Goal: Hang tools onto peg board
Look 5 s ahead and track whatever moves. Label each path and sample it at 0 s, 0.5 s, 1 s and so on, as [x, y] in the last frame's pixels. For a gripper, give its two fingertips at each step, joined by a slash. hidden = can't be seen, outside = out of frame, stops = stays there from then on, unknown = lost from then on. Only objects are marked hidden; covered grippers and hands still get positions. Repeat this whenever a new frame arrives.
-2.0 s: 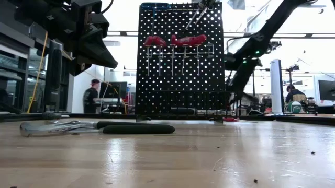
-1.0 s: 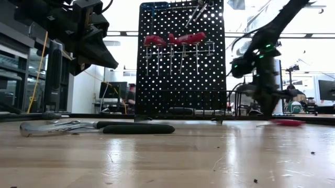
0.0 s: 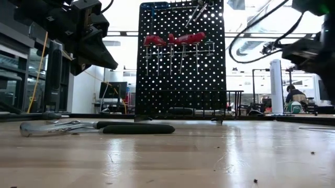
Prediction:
red T-handle hex key: [331, 128] [331, 128] [331, 128] [333, 128] hidden [230, 6] hidden hidden hidden hidden hidden
robot's left gripper: [117, 59]/[117, 59] [117, 59]/[117, 59] [117, 59]/[117, 59] [118, 57]/[118, 57] outside outside outside outside outside outside outside
robot's right gripper: [334, 104]/[334, 104] outside outside outside [327, 102]/[327, 102] outside outside outside outside outside outside

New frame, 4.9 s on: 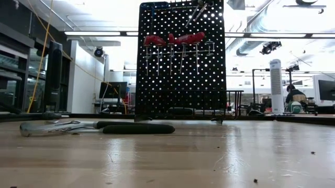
red T-handle hex key: hidden hidden hidden hidden hidden hidden hidden [191, 10] [185, 10] [183, 17] [183, 16]
robot's left gripper: outside outside outside outside outside outside outside [168, 18]/[172, 9] [186, 14]/[188, 8] [183, 21]/[183, 21] [174, 15]/[174, 15]
robot's right gripper: outside outside outside outside outside outside outside [186, 5]/[188, 7] [184, 2]/[185, 4] outside/[187, 5] outside

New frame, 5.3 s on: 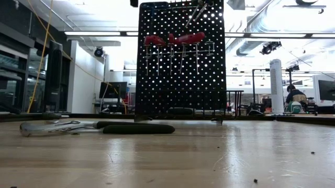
red T-handle hex key: [185, 1] hidden hidden hidden hidden [177, 2] [185, 2] [192, 2] [211, 8] [214, 11] [214, 15]
robot's left gripper: outside outside outside outside outside outside outside [178, 2]/[179, 0] [140, 29]/[140, 29] [133, 29]/[133, 29] [133, 29]/[133, 29]
robot's right gripper: outside outside outside outside outside outside outside outside outside [213, 8]/[214, 9] [213, 9]/[214, 9]

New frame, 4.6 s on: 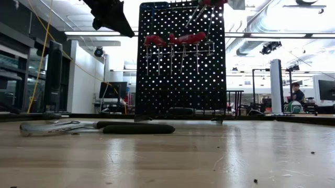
red T-handle hex key: [213, 10] [214, 16] [212, 32] [209, 46] stops
black-handled pliers: [97, 128] [97, 128] [97, 128] [97, 128] [97, 128] [97, 128] [98, 127] [101, 104] [133, 66] [186, 54] [194, 82]
robot's left gripper: [133, 29]/[133, 29] [133, 29]/[133, 29] [134, 29]/[134, 29] [122, 36]/[122, 36] [75, 74]/[74, 73] [84, 110]/[72, 97] [66, 141]/[61, 142] [89, 103]/[89, 103] [132, 40]/[132, 40] [181, 47]/[181, 47] [189, 68]/[189, 69]
robot's right gripper: [213, 7]/[214, 7] [213, 13]/[214, 13] [211, 24]/[213, 25] [216, 19]/[222, 25] outside outside outside outside outside outside outside

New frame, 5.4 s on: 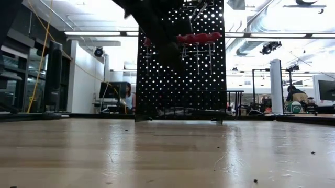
small dark-handled metal tool: [54, 116] [54, 116] [54, 116] [54, 116] [54, 116] [65, 116] [71, 93] [114, 42] [152, 6] [166, 1] [163, 1]
robot's left gripper: [187, 63]/[188, 66] [146, 34]/[147, 29] [62, 87]/[70, 86] [47, 95]/[64, 99] [50, 113]/[66, 116] [62, 118]/[65, 118] [69, 99]/[71, 99] [80, 14]/[81, 9] outside outside outside
robot's right gripper: outside outside outside outside outside outside outside outside outside [159, 5]/[156, 1] [150, 2]/[149, 1]

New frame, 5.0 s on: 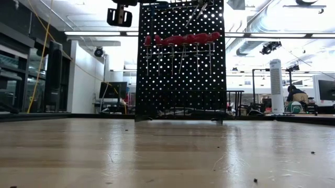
small dark-handled metal tool: [163, 1] [170, 3] [188, 3] hidden hidden hidden hidden hidden hidden hidden hidden
robot's left gripper: outside outside [135, 15]/outside outside outside stops
robot's right gripper: [150, 2]/[149, 1] [155, 10]/[155, 10] [188, 21]/[188, 21] outside outside outside outside outside [187, 0]/[189, 1] outside/[189, 1] outside

